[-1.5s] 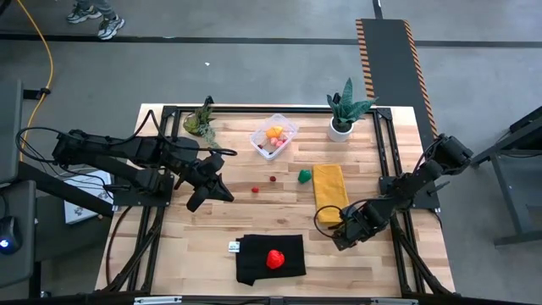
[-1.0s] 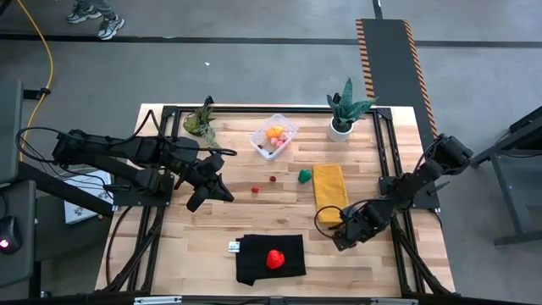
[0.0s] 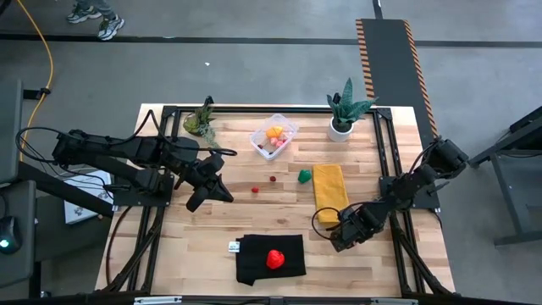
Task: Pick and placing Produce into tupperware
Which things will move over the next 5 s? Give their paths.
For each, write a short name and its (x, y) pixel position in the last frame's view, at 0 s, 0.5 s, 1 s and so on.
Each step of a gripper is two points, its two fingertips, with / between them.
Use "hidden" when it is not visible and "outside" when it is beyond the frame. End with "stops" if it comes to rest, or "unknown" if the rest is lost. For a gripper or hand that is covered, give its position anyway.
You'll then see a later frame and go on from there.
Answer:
robot's left gripper: (233, 201)/(233, 201) (233, 201)/(233, 201) (233, 201)/(233, 201) (236, 198)/(236, 198) (236, 197)/(236, 198) (241, 188)/(241, 188) (243, 180)/(243, 180) stops
robot's right gripper: (348, 245)/(356, 241) (347, 247)/(353, 244) (329, 249)/(334, 244) (300, 222)/(304, 217) (287, 185)/(290, 180) (281, 149)/(284, 145) (279, 136)/(282, 133) (273, 128)/(277, 124) (274, 135)/(278, 131) (268, 135)/(272, 131) (268, 136)/(273, 131)

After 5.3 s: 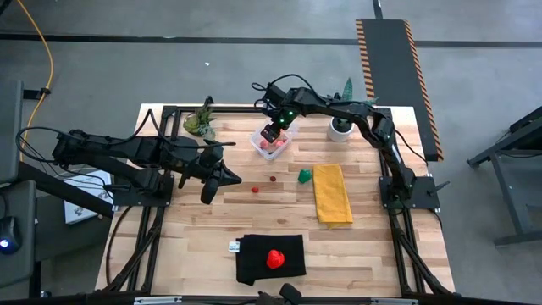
robot's left gripper: (241, 181)/(241, 181) (241, 181)/(241, 181) (239, 182)/(239, 182) (240, 178)/(240, 178) (241, 177)/(241, 177) (235, 179)/(235, 179) (230, 182)/(230, 182) (226, 185)/(226, 185) (223, 186)/(223, 187) stops
robot's right gripper: (268, 136)/(273, 131) (271, 149)/(274, 142) (282, 172)/(284, 164) (294, 173)/(297, 166) (301, 158)/(304, 149) (300, 151)/(309, 150) (298, 166)/(308, 167) (299, 172)/(312, 176) (294, 176)/(310, 182) (296, 176)/(311, 183) (298, 170)/(312, 177)

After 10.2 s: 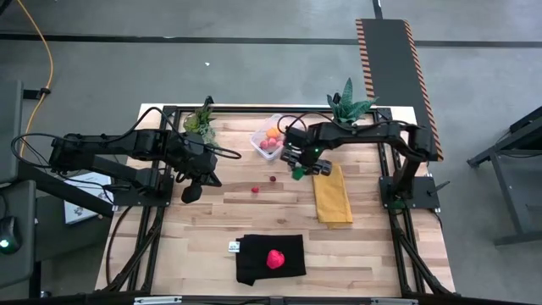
green toy pepper: (298, 173) (280, 169) (264, 154) (255, 139) (251, 115) (255, 94) (261, 82) (270, 80) (277, 90) (279, 102) (278, 112)
robot's left gripper: (220, 186)/(220, 186) (221, 183)/(221, 183) (224, 180)/(224, 180) (224, 180)/(224, 180) (226, 179)/(226, 179) (230, 172)/(230, 172) stops
robot's right gripper: (293, 171)/(304, 175) (275, 166)/(286, 170) (261, 152)/(269, 153) (254, 139)/(259, 138) (249, 119)/(251, 116) (254, 97)/(257, 92) (260, 85)/(263, 78) (266, 83)/(273, 75) (274, 97)/(280, 89) (272, 108)/(278, 101) (274, 115)/(282, 108)

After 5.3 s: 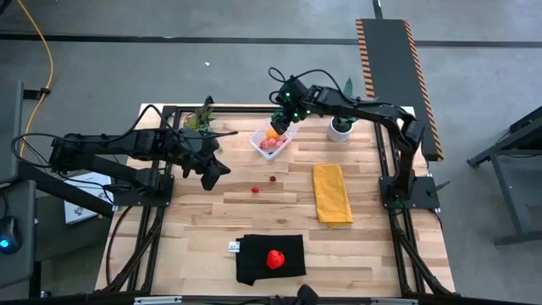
green toy pepper: (278, 118) hidden hidden hidden hidden (275, 145) (276, 146) hidden hidden hidden (276, 146)
robot's left gripper: (230, 171)/(230, 171) (230, 172)/(230, 172) (228, 172)/(228, 172) (228, 172)/(228, 172) (227, 173)/(227, 173) (227, 173)/(227, 173) (227, 174)/(227, 174) (223, 183)/(223, 183) (219, 194)/(219, 194) (216, 200)/(216, 200) (204, 212)/(204, 212)
robot's right gripper: (274, 123)/(281, 116) (271, 134)/(278, 127) (271, 138)/(278, 131) (271, 140)/(278, 133) (271, 140)/(278, 133) (270, 142)/(277, 133) (267, 139)/(275, 131) (252, 134)/(258, 125) (265, 164)/(265, 153) (293, 193)/(291, 179) (288, 205)/(288, 190)

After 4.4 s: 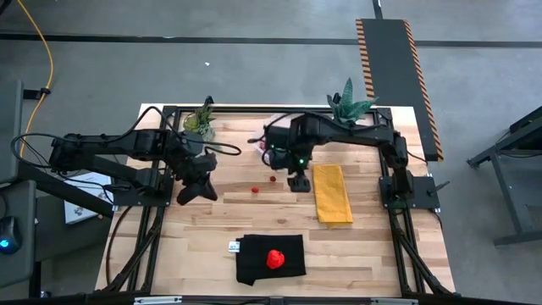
robot's left gripper: (216, 199)/(216, 199) (207, 209)/(207, 209) (196, 223)/(196, 223) (198, 220)/(198, 220) (201, 218)/(201, 218) (213, 214)/(213, 214) (221, 202)/(221, 202) stops
robot's right gripper: (292, 189)/(290, 175) (292, 203)/(292, 188) (275, 196)/(280, 181) (273, 203)/(280, 190) (276, 185)/(285, 176) (286, 175)/(295, 167) (278, 180)/(286, 170) (275, 189)/(281, 178) (273, 185)/(278, 174) (273, 186)/(277, 174) (268, 186)/(271, 175)

